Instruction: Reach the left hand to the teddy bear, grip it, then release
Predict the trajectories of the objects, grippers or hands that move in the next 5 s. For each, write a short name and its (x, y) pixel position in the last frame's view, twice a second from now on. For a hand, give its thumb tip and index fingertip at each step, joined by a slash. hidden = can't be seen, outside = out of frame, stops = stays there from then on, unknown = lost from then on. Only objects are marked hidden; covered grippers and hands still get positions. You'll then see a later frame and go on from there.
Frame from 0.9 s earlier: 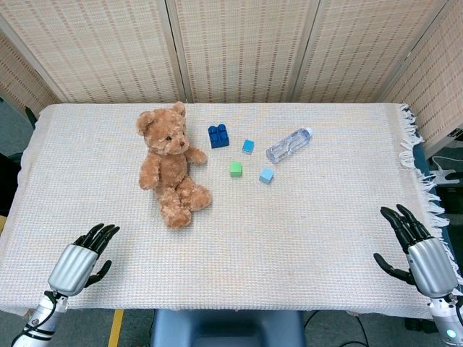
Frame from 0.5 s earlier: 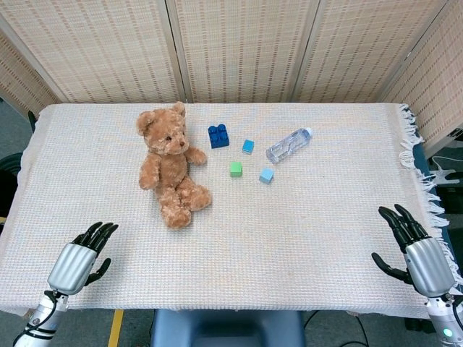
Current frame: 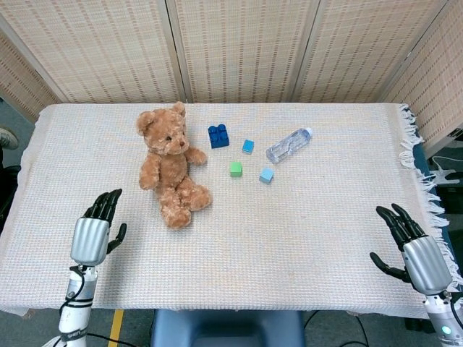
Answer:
brown teddy bear: (172, 166) (172, 166) (172, 166) (173, 166) (179, 166) (180, 166) stops
left robot hand: (124, 225)/(121, 190) (143, 205)/(140, 170) (151, 196)/(145, 163) (153, 192)/(148, 161) (167, 198)/(156, 164) (172, 195)/(155, 163) (173, 193)/(162, 170) stops

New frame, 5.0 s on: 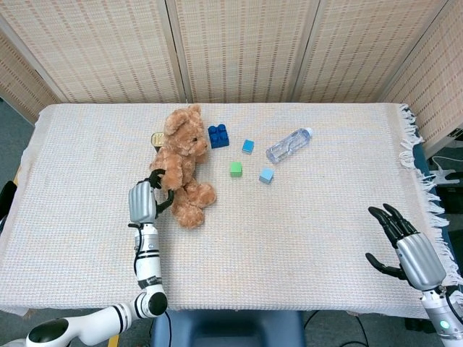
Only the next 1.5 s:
left robot hand: (171, 190)/(165, 172) (171, 189)/(166, 171) (170, 188)/(166, 171) (143, 203)/(140, 168)

